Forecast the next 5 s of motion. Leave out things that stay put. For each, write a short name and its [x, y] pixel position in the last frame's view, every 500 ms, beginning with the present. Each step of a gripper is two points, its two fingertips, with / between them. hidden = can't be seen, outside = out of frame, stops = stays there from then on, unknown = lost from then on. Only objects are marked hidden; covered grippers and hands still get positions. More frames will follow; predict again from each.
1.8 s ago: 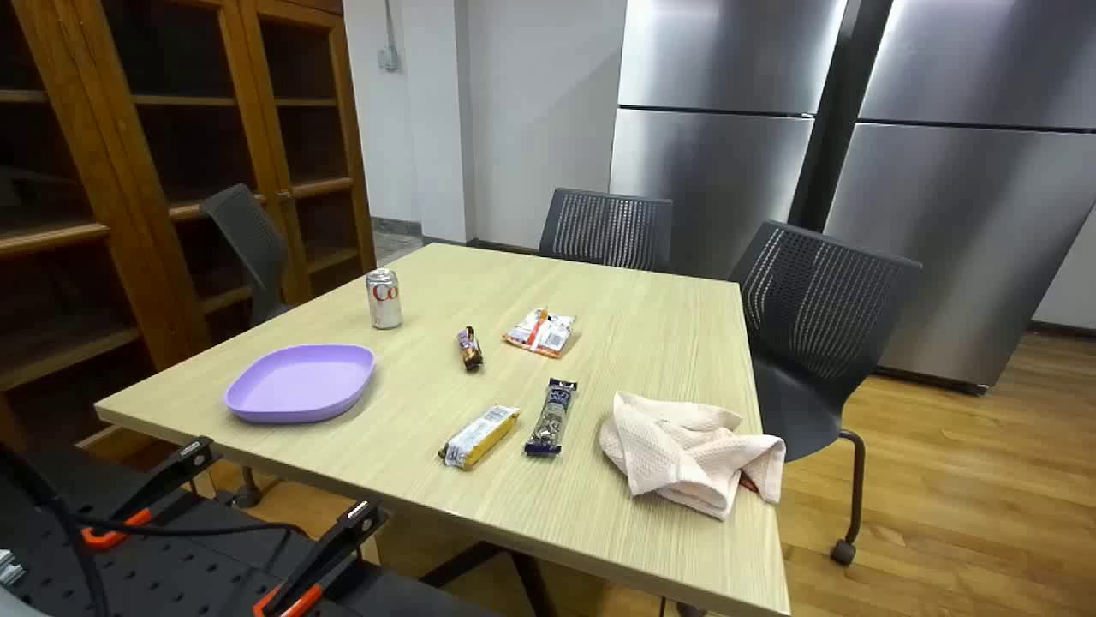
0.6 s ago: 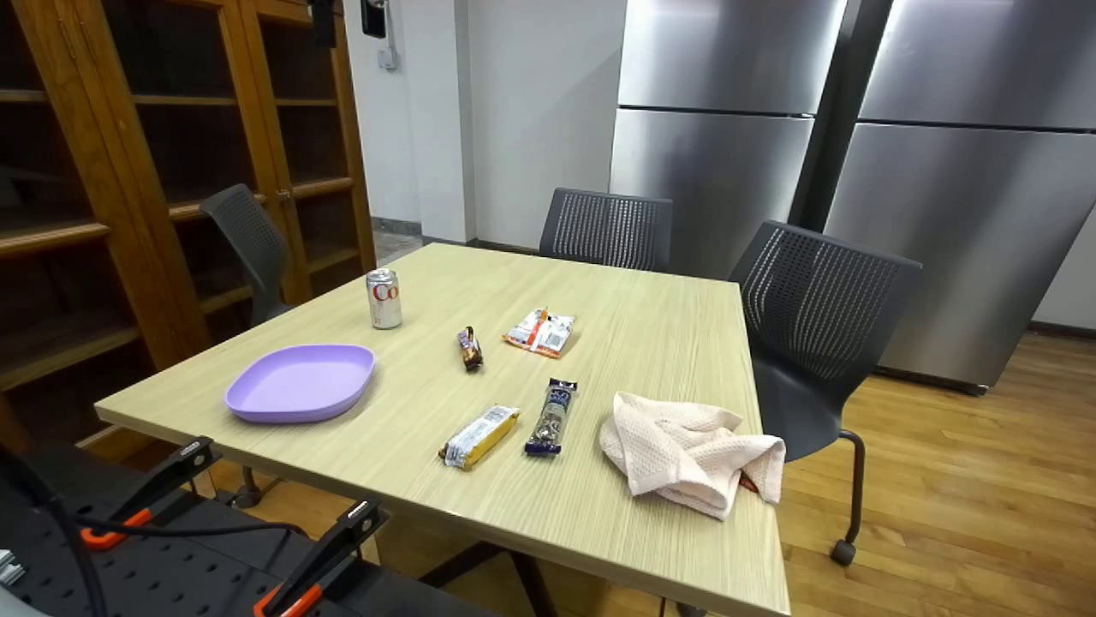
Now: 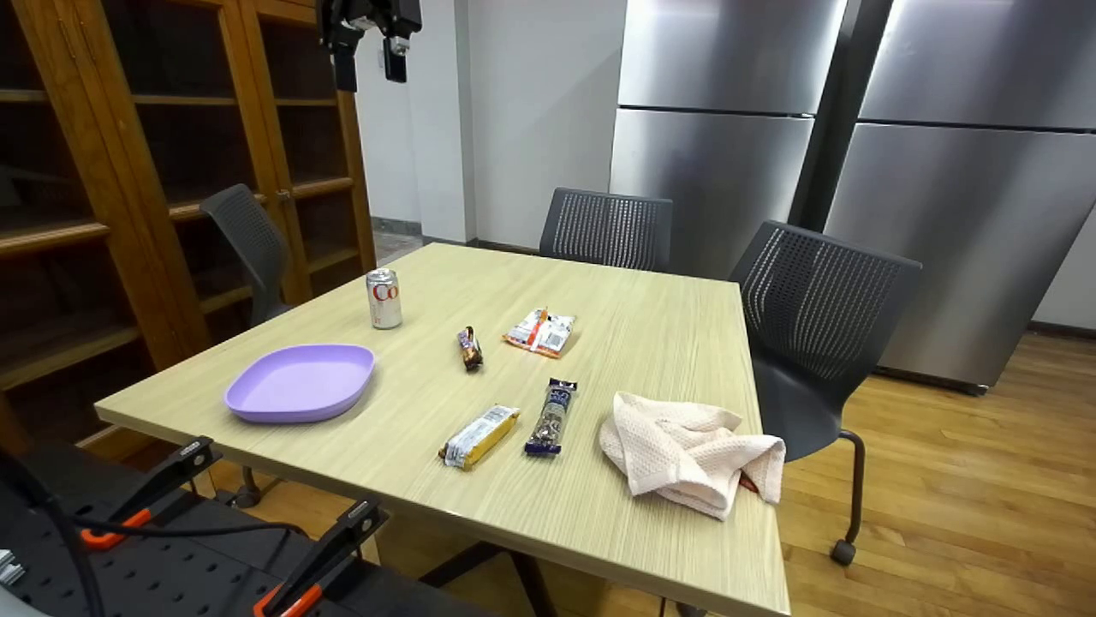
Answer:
gripper: [401, 82]/[352, 91] [408, 114]/[357, 120] [418, 140]/[363, 143] [424, 176]/[369, 177] [435, 205]/[380, 207] [449, 223]/[394, 225] [450, 225]/[395, 228] [450, 225]/[395, 228] [448, 229]/[394, 231] [450, 244]/[398, 245] [464, 253]/[414, 255]

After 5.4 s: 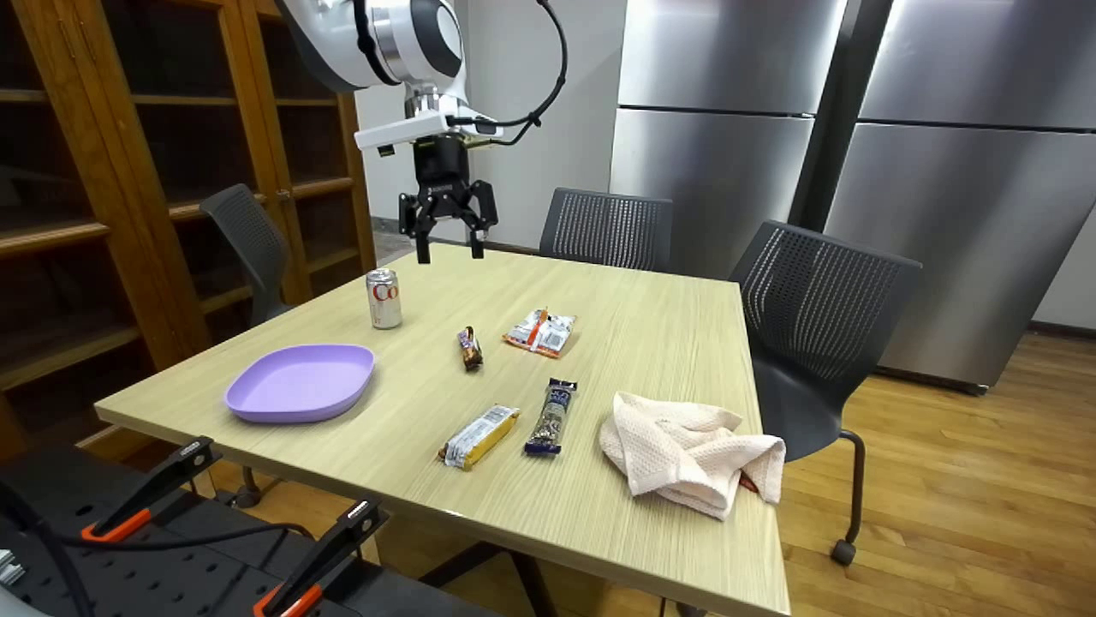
gripper: [478, 260]/[427, 265] [487, 270]/[435, 275] [493, 279]/[440, 284] [494, 291]/[442, 296] [489, 303]/[439, 308] [490, 311]/[440, 317] [491, 319]/[441, 326] [491, 330]/[441, 337] [491, 336]/[441, 343] [494, 339]/[444, 346] [497, 341]/[449, 348]

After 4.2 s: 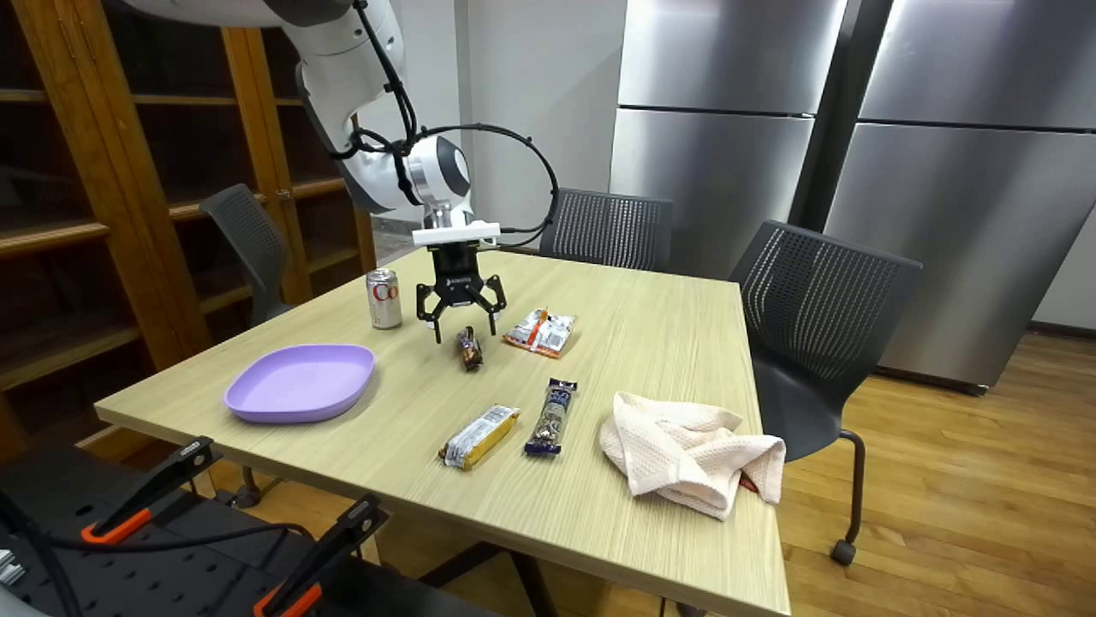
brown candy bar: [469, 348] [470, 348] [471, 348] [475, 348] [475, 345] [463, 330] [435, 321] [402, 321] [374, 325] [342, 328] [313, 338]
gripper: [492, 337]/[442, 344] [495, 340]/[446, 347] [493, 344]/[457, 350] [483, 348]/[475, 350] [481, 348]/[475, 349] [470, 332]/[463, 334] [441, 320]/[435, 321] [408, 321]/[401, 323] [379, 326]/[371, 327] [346, 326]/[338, 328] [317, 333]/[309, 335]

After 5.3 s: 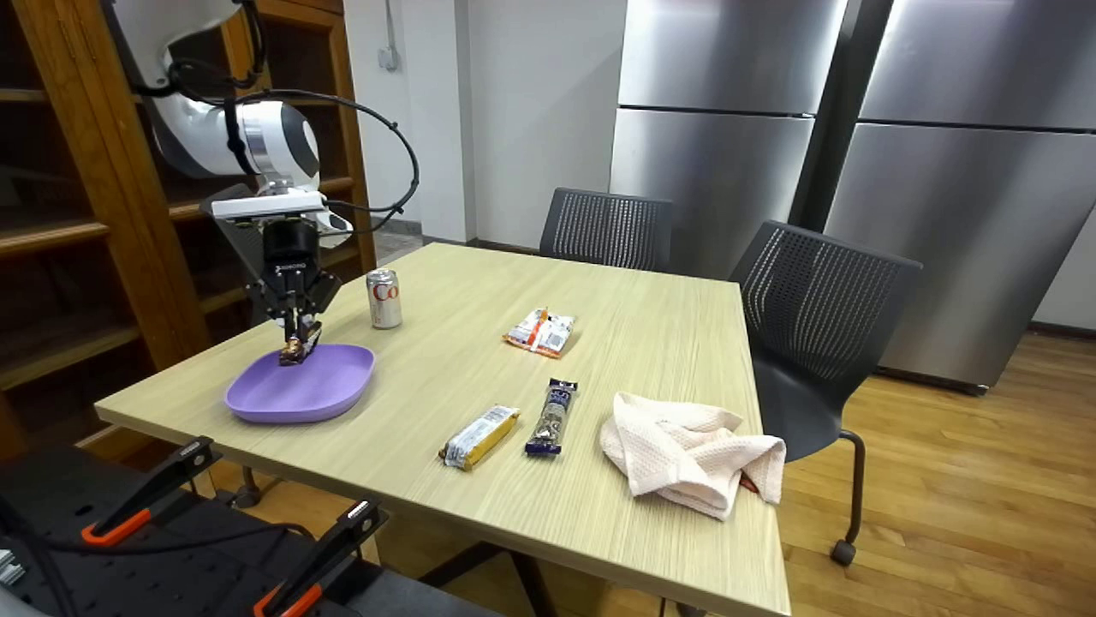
brown candy bar: [300, 344] [285, 353] [271, 361] [258, 370] [243, 375] [245, 379] [253, 381] [263, 384] stops
gripper: [303, 341]/[295, 342] [281, 351]/[272, 352] [273, 357]/[264, 358] [263, 367]/[254, 368] [247, 372]/[238, 373] [247, 376]/[238, 377] [263, 370]/[226, 373] [283, 358]/[213, 365] [306, 349]/[240, 356] [334, 339]/[274, 343] [357, 336]/[305, 335]

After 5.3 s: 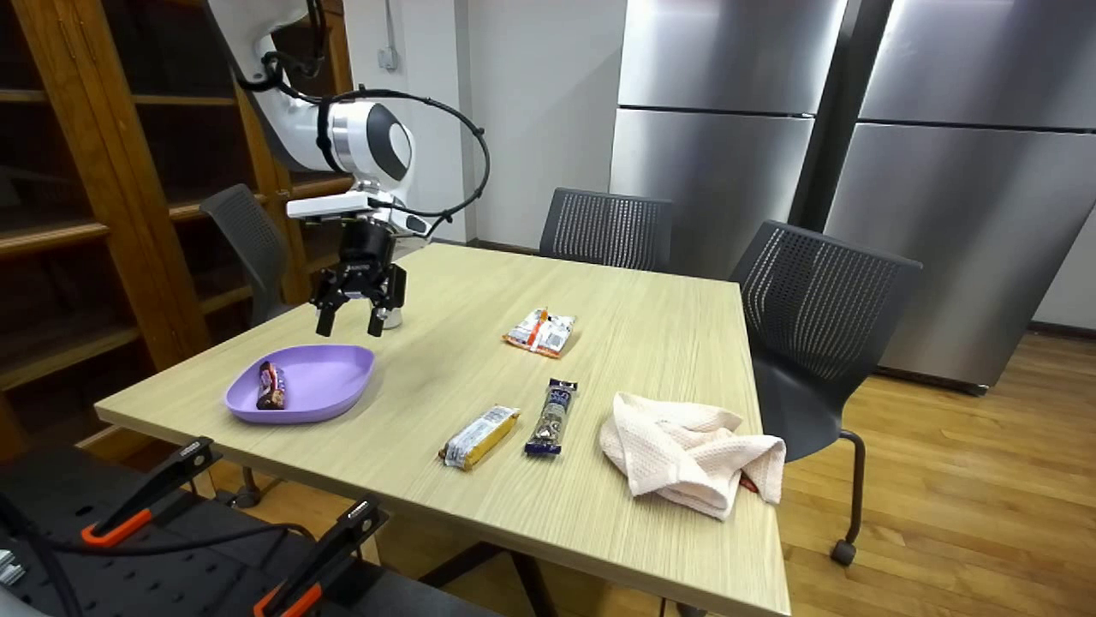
gripper: [374, 336]/[324, 335] [410, 336]/[363, 334] [449, 346]/[404, 342] [475, 353]/[429, 347] [478, 354]/[432, 348] [479, 358]/[433, 352] [492, 369]/[448, 360] [503, 397]/[457, 383] [503, 412]/[456, 395] [503, 429]/[454, 408] [505, 443]/[453, 418]

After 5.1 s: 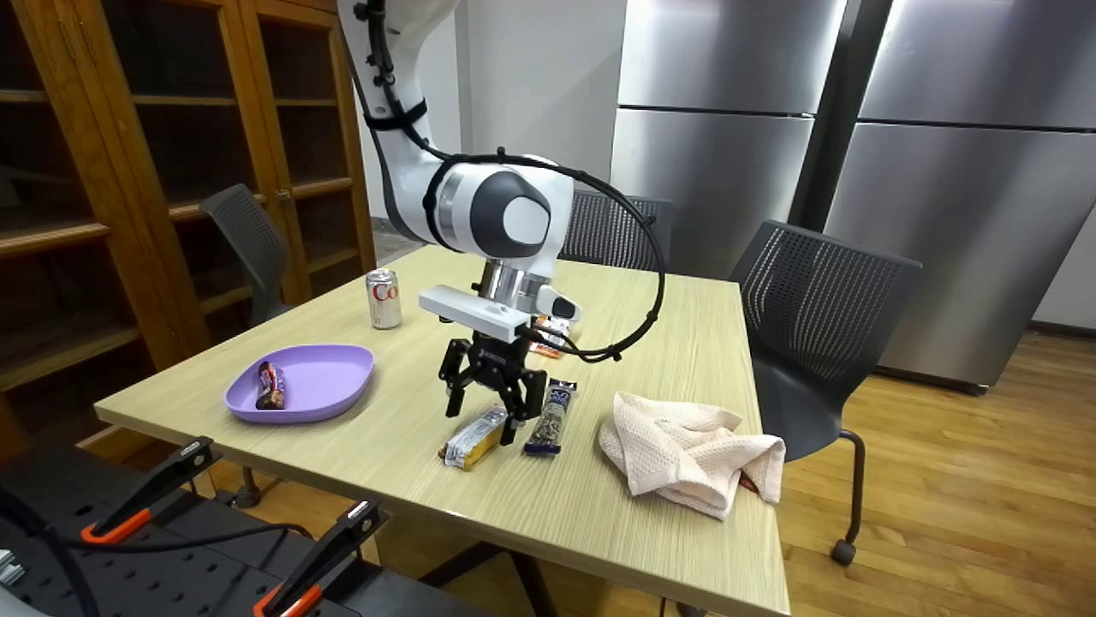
yellow and white snack bar: [479, 435] [475, 436] [465, 432] [446, 415] [415, 390] [377, 373] [340, 362] [319, 354] [308, 353] [305, 364] [303, 377]
gripper: [504, 444]/[452, 420] [485, 446]/[453, 431] [476, 443]/[452, 432] [459, 421]/[434, 411] [429, 394]/[401, 389] [391, 374]/[363, 372] [355, 364]/[326, 363] [336, 353]/[308, 353] [322, 354]/[294, 354] [320, 364]/[293, 365] [316, 376]/[288, 378]

